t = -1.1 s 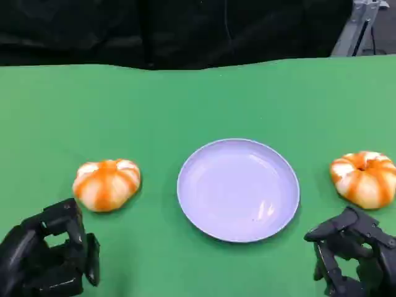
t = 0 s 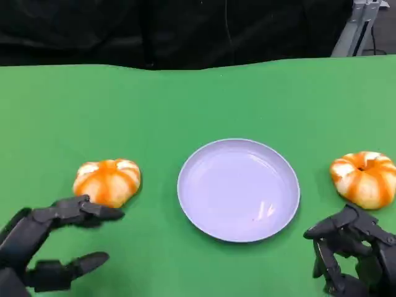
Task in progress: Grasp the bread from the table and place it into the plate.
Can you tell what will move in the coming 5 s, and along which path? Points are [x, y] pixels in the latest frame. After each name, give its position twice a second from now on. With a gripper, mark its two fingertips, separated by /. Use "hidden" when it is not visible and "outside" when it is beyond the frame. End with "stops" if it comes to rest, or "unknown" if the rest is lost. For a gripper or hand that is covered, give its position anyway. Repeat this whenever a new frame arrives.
orange striped bread roll: [107, 185] [107, 185] [107, 185] [107, 185] [107, 185] [107, 186] [111, 185] [133, 159] [177, 151] [227, 164] [237, 179]
left gripper: [108, 256]/[124, 214] [110, 228]/[128, 156] [109, 207]/[124, 147] [108, 208]/[126, 153] [108, 209]/[128, 160] [107, 210]/[128, 164] [112, 204]/[131, 168] [139, 178]/[150, 151] [181, 174]/[191, 149] [226, 192]/[242, 166] [234, 208]/[253, 181]

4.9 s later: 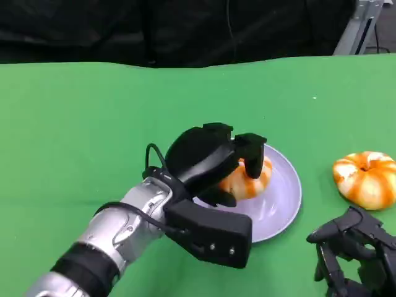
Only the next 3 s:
orange striped bread roll: [239, 175] [228, 194] [232, 197] stops
left gripper: [236, 204]/[254, 178] [226, 221]/[252, 193] [230, 226]/[249, 173] [219, 212]/[229, 162] [176, 213]/[184, 184] [133, 255]/[127, 221] [90, 296]/[70, 257]

